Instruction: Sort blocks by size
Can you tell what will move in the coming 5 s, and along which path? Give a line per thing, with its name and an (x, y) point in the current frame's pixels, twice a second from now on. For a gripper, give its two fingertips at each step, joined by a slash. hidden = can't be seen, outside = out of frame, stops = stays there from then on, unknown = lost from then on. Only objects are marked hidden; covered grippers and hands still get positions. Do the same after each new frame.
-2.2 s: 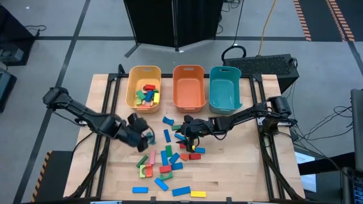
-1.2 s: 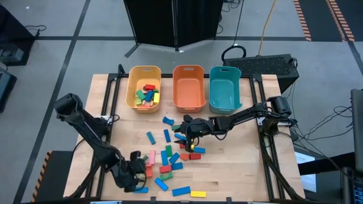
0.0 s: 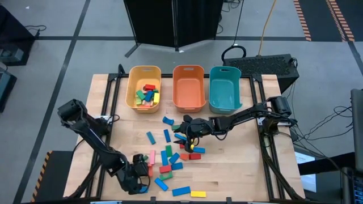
orange-red arch block: (149, 171) (148, 170) (148, 169) (147, 169) hidden (148, 165) (150, 150) (148, 125) (147, 103) (146, 88) hidden
robot's left gripper: (148, 170)/(147, 186) (149, 165)/(148, 181) (149, 161)/(149, 176) (150, 161)/(148, 177) (150, 162)/(148, 174) (150, 158)/(149, 170) (151, 140)/(153, 151) (149, 117)/(153, 127) (144, 92)/(151, 101) (142, 79)/(149, 87) (143, 81)/(149, 88)
robot's right gripper: (174, 142)/(174, 132) (174, 142)/(174, 132) (174, 142)/(174, 132) (174, 142)/(174, 133) (174, 142)/(174, 133) (174, 142)/(174, 133) (174, 142)/(175, 133) (175, 142)/(175, 133) (178, 135)/(178, 126) (177, 126)/(177, 117) (178, 125)/(178, 116)

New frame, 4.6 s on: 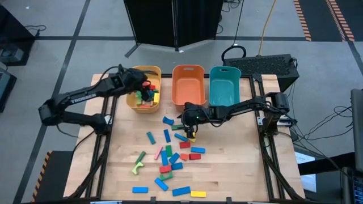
orange-red arch block: (145, 85) hidden hidden hidden (140, 92) stops
robot's left gripper: (143, 79)/(150, 87) (143, 82)/(149, 89) (140, 83)/(149, 91) (141, 83)/(150, 92) (146, 104)/(151, 117) (144, 130)/(150, 142) (134, 153)/(144, 162) (133, 166)/(144, 173) (131, 164)/(143, 171) (134, 165)/(141, 169) (136, 167)/(138, 168)
robot's right gripper: (178, 126)/(177, 117) (178, 125)/(178, 116) (178, 126)/(178, 117) (178, 126)/(178, 118) (178, 131)/(178, 122) (178, 130)/(177, 121) (174, 121)/(174, 112) (172, 116)/(172, 107) (173, 122)/(172, 113) (172, 127)/(171, 117) (173, 127)/(172, 118)

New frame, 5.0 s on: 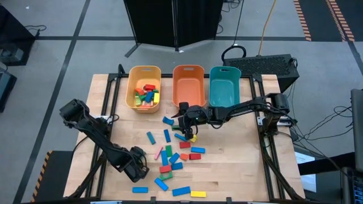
robot's left gripper: (136, 167)/(138, 168) (136, 164)/(137, 165) (135, 135)/(137, 135) (138, 117)/(140, 117) (141, 92)/(142, 93) (143, 85)/(145, 86) (148, 87)/(149, 87) (149, 86)/(150, 87) (148, 85)/(151, 86) (144, 85)/(148, 89) (150, 85)/(152, 91)

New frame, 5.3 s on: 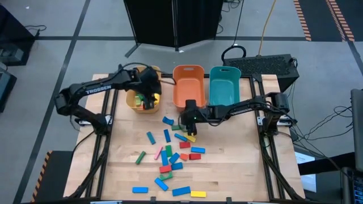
blue arch block: (168, 121) (168, 121) (168, 121) (168, 121) (168, 121) (168, 121) (169, 121) (169, 112) (163, 95) (154, 84) (151, 82)
robot's left gripper: (156, 93)/(157, 100) (166, 108)/(163, 117) (168, 114)/(163, 125) (167, 116)/(163, 126) (167, 114)/(163, 123) (166, 117)/(164, 121) (165, 117)/(164, 122) (164, 110)/(164, 115) (157, 92)/(158, 98) (149, 81)/(150, 86) (144, 81)/(146, 85)
robot's right gripper: (181, 122)/(181, 113) (187, 128)/(186, 119) (191, 136)/(190, 127) (197, 138)/(197, 129) (198, 139)/(198, 130) stops

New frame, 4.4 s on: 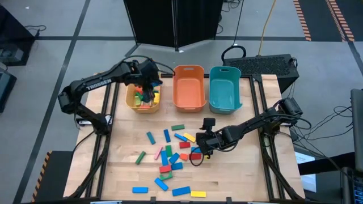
orange-red arch block: (140, 91) (140, 91) (140, 91) (140, 91) (140, 91) hidden hidden hidden (149, 100) (149, 98) (151, 90)
light green arch block: hidden hidden (149, 87) (150, 88) (150, 88) hidden hidden (163, 101) (162, 101) (162, 99) (164, 91)
blue arch block: (155, 84) (151, 83) (148, 81) (147, 82) (146, 83) hidden hidden (156, 91) (156, 91) (156, 89) (157, 81)
yellow plastic bin: (144, 89) (144, 89) (144, 89) (144, 89) (144, 89) (145, 91) (146, 94) (151, 100) (151, 100) (152, 99) (153, 90)
robot's left gripper: (150, 83)/(151, 87) (144, 81)/(147, 85) (142, 81)/(144, 85) (142, 82)/(144, 85) (140, 79)/(145, 85) (149, 86)/(153, 93) (158, 102)/(160, 110) (159, 109)/(162, 118) (155, 128)/(156, 138) (152, 129)/(154, 137) (157, 113)/(160, 121)
robot's right gripper: (199, 138)/(200, 129) (199, 138)/(200, 129) (199, 138)/(200, 129) (199, 138)/(200, 129) (194, 139)/(195, 130) (185, 146)/(184, 136) (182, 148)/(182, 139) (182, 154)/(181, 144) stops

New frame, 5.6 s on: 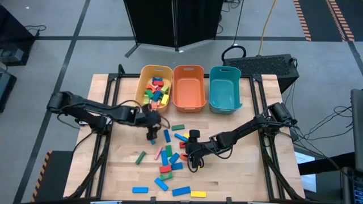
red rectangular block: (165, 169) (165, 169) (165, 169) (165, 168) (165, 167) (167, 163) (166, 150) (160, 126) (155, 103) (150, 88) (150, 84)
robot's left gripper: (159, 118)/(160, 127) (163, 145)/(163, 154) (166, 162)/(166, 172) (165, 164)/(165, 174) (165, 164)/(166, 170) (167, 161)/(167, 166) (165, 148)/(167, 153) (161, 122)/(163, 127) (154, 100)/(157, 105) (149, 87)/(153, 90) (150, 87)/(153, 90)
robot's right gripper: (183, 154)/(183, 145) (184, 156)/(184, 147) (186, 163)/(185, 153) (186, 163)/(186, 153) (186, 163)/(185, 153) (186, 162)/(185, 153) (186, 162)/(185, 153) (186, 162)/(185, 153) (186, 161)/(185, 151) (185, 159)/(184, 149) (184, 156)/(183, 146)

